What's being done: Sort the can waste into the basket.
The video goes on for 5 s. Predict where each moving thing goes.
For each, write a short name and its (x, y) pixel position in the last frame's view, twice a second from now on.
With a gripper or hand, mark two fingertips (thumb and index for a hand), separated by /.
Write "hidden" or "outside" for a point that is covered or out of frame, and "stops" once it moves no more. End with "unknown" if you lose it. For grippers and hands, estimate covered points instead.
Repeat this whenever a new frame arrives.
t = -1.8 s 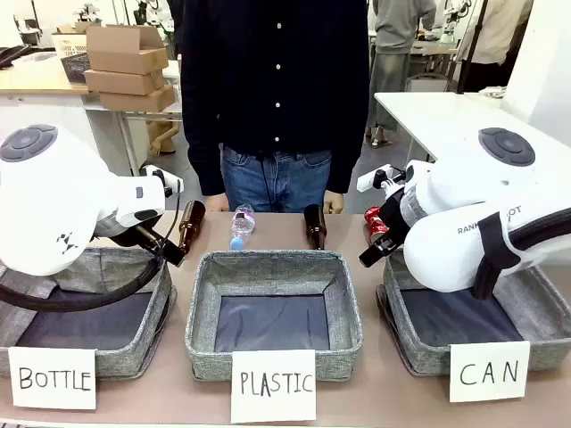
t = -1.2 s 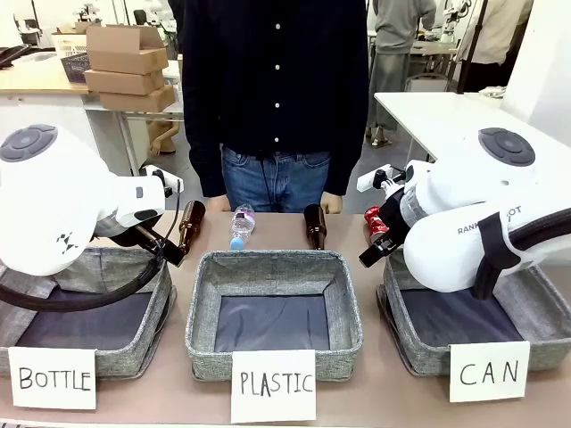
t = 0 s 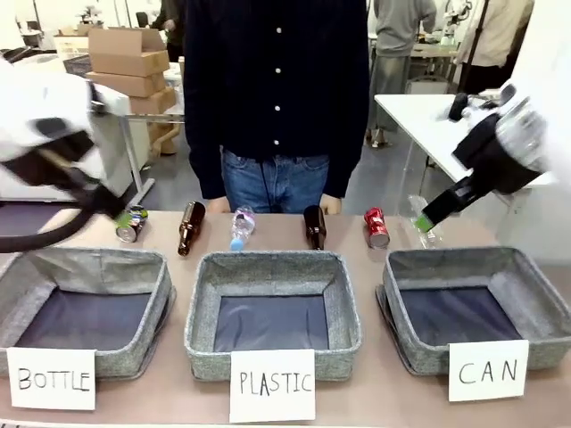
large clear plastic bottle: (422, 224) (422, 224) (422, 224) (422, 224) (422, 224) (422, 198) (358, 96) (295, 0) (256, 127) (254, 276) (274, 316)
hand on the left: (227, 213)/(219, 222) (226, 213)/(219, 222) (226, 212)/(219, 221) (227, 212)/(219, 221) (227, 212)/(219, 221) (225, 212)/(218, 221) (225, 212)/(218, 221) (225, 212)/(218, 221) (220, 210)/(214, 220) (215, 208)/(210, 218) (213, 209)/(208, 219)
hand on the right: (321, 213)/(328, 219) (322, 213)/(329, 219) (322, 212)/(329, 219) (324, 212)/(331, 217) (387, 201)/(415, 205) (397, 182)/(429, 184) (341, 91)/(362, 90) (287, 5)/(298, 0) (279, 124)/(302, 141) (278, 252)/(290, 281) (294, 203)/(292, 221)
robot's left gripper: (138, 218)/(102, 197) (104, 231)/(69, 204) (106, 183)/(93, 179) (9, 83)/(49, 122) (8, 85)/(48, 125) (7, 85)/(47, 125) (9, 87)/(47, 127) (102, 128)/(92, 148) (129, 185)/(102, 186) (134, 184)/(107, 185) (148, 217)/(120, 218)
robot's right gripper: (444, 203)/(410, 221) (468, 211)/(437, 230) (504, 205)/(486, 182) (553, 183)/outside stops

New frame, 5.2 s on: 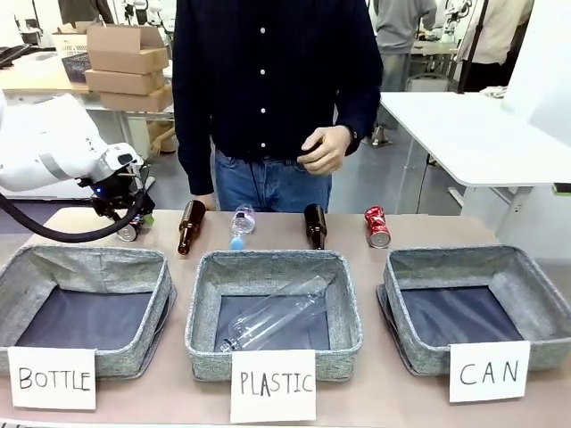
black and green soda can: (131, 223) (131, 223) (131, 223) (130, 220) (130, 220) (104, 205) (60, 180) (57, 176) (200, 162) (434, 191) (454, 258)
brown glass bottle: (190, 226) (190, 226) (190, 226) (190, 226) (190, 226) (190, 226) (190, 226) (219, 114) (241, 21) (245, 4) (243, 11)
hand on the left: (212, 210)/(207, 220) (210, 213)/(203, 223) (201, 215)/(194, 224) (206, 213)/(199, 222) (221, 209)/(214, 218) (221, 214)/(208, 220) (209, 224)/(187, 225) (233, 114)/(212, 116) (235, 17)/(242, 22) (232, 0)/(248, 13) (227, 0)/(243, 1)
hand on the right: (302, 148)/(298, 160) (316, 208)/(324, 214) (311, 210)/(319, 217) (313, 210)/(320, 217) (320, 211)/(327, 217) (323, 211)/(330, 218) (324, 211)/(331, 218) (323, 211)/(330, 218) (323, 212)/(330, 218) (322, 212)/(329, 218) outside
robot's left gripper: (150, 224)/(122, 225) (152, 230)/(124, 230) (141, 233)/(139, 233) (143, 230)/(142, 230) (141, 232)/(141, 232) (141, 217)/(141, 217) (99, 177)/(99, 177) (85, 205)/(85, 205) (187, 189)/(187, 189) (439, 196)/(439, 196) (478, 275)/(478, 275)
robot's right gripper: (554, 186)/outside (554, 186)/outside (554, 186)/outside (554, 186)/outside (554, 186)/outside (554, 186)/outside (554, 186)/outside (553, 186)/outside (569, 184)/outside outside outside

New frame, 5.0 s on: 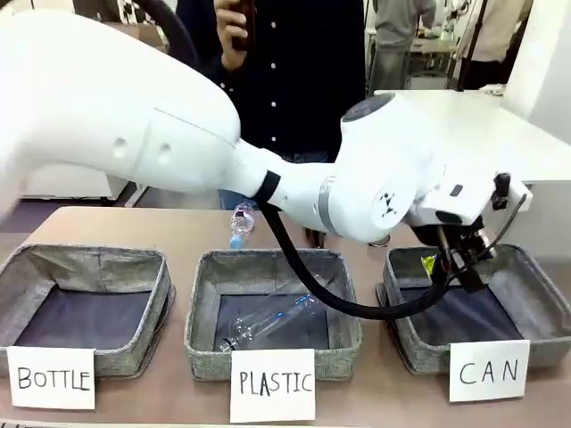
black and green soda can: (454, 258) (453, 260) (452, 267) (451, 287) (450, 309) stops
brown glass bottle: (243, 11) (244, 13) (247, 12) (248, 12) (249, 12) (248, 13) (241, 28) (208, 95) (174, 161) (141, 236) (109, 316)
hand on the left: (227, 0)/(243, 1) (229, 0)/(244, 3) (231, 0)/(246, 2) (233, 0)/(248, 1) (233, 0)/(249, 2) (232, 0)/(248, 4) (227, 14)/(239, 20) (205, 84)/(196, 95) (182, 153)/(152, 170) (162, 192)/(128, 207) (143, 211)/(117, 220)
robot's left gripper: (478, 275)/(478, 275) (475, 277)/(475, 277) (475, 299)/(463, 264) (476, 296)/(468, 271) (479, 303)/(465, 267) (443, 282)/(424, 254) (289, 191)/(262, 187) (105, 181)/(96, 202) (68, 160)/(71, 188) (78, 166)/(78, 192) (76, 166)/(76, 192)
robot's right gripper: outside outside outside outside outside outside outside (459, 198)/(468, 134) (434, 203)/(435, 141) (439, 200)/(443, 138) (439, 201)/(442, 138)

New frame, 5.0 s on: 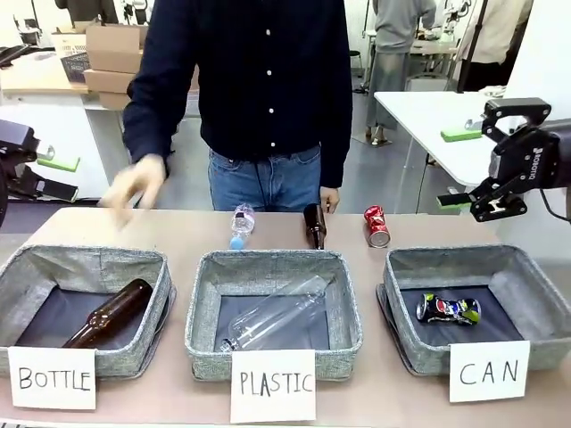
red soda can: (377, 227) (377, 227) (377, 227) (377, 227) (377, 227) (377, 227) (377, 227) (377, 227) (380, 217) (384, 207) (408, 212)
small water bottle with blue cap: (241, 227) (241, 227) (241, 227) (241, 227) (241, 227) (259, 156) (258, 0) (252, 31) (239, 143) (226, 255) (219, 322)
hand on the left: (143, 211)/(117, 220) (218, 212)/(208, 221) (213, 216)/(204, 225) (220, 211)/(210, 220) (251, 197)/(230, 208) (268, 148)/(249, 167) (268, 0)/(260, 2) (241, 4)/(244, 25) (242, 66)/(243, 83) (242, 127)/(242, 140) (236, 174)/(233, 184)
hand on the right: (323, 208)/(330, 213) (312, 209)/(319, 216) (309, 209)/(317, 216) (313, 209)/(320, 216) (319, 210)/(326, 216) (323, 210)/(330, 217) (324, 212)/(331, 218) (325, 213)/(332, 219) (322, 213)/(330, 219) (320, 212)/(327, 218) (316, 211)/(324, 217)
robot's right gripper: (439, 201)/(442, 138) (402, 187)/(380, 148) (400, 190)/(365, 181) (399, 192)/(364, 184) (404, 215)/(371, 214) (389, 222)/(357, 221) (392, 231)/(359, 230) (386, 231)/(366, 231) (384, 232)/(369, 231) (386, 221)/(371, 221) (395, 214)/(380, 213)

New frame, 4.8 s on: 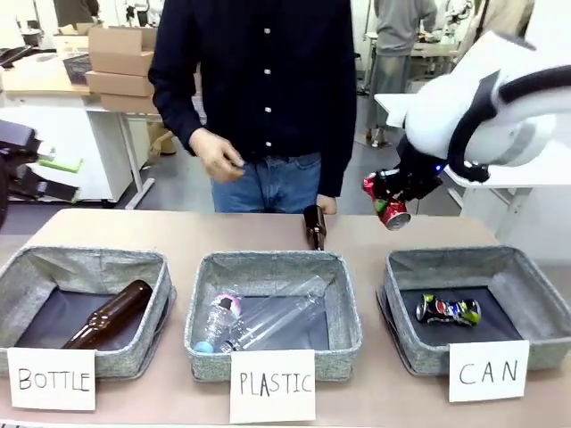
black and green soda can: (449, 309) (449, 309) (449, 309) (435, 298) (439, 305) (445, 313) stops
red soda can: (386, 201) (440, 229) (493, 257) (493, 292) (490, 306) stops
brown glass bottle: (315, 228) (315, 228) (315, 228) (315, 228) (304, 219) (281, 87) (258, 5) (236, 8) (214, 12) (170, 99) (121, 208)
hand on the left: (243, 164)/(241, 175) (225, 189)/(220, 199) (208, 214)/(200, 223) (216, 213)/(209, 222) (222, 213)/(215, 222) (226, 213)/(218, 222) (226, 168)/(215, 175) (225, 94)/(207, 98) (223, 20)/(200, 21) (223, 53)/(204, 55) (223, 112)/(212, 117)
hand on the right: (319, 212)/(326, 218) (313, 210)/(321, 216) (308, 207)/(316, 214) (313, 209)/(332, 220) (297, 208)/(321, 221) (273, 83)/(284, 93) (277, 45)/(280, 53) (297, 120)/(301, 127) (316, 195)/(322, 200) (318, 210)/(324, 215) (315, 210)/(321, 215)
robot's right gripper: (395, 205)/(379, 204) (469, 251)/(458, 250) (500, 262)/(488, 263) (506, 260)/(485, 260) (506, 255)/(479, 252) (474, 213)/(468, 176) (472, 189)/(480, 139) (474, 193)/(479, 145) stops

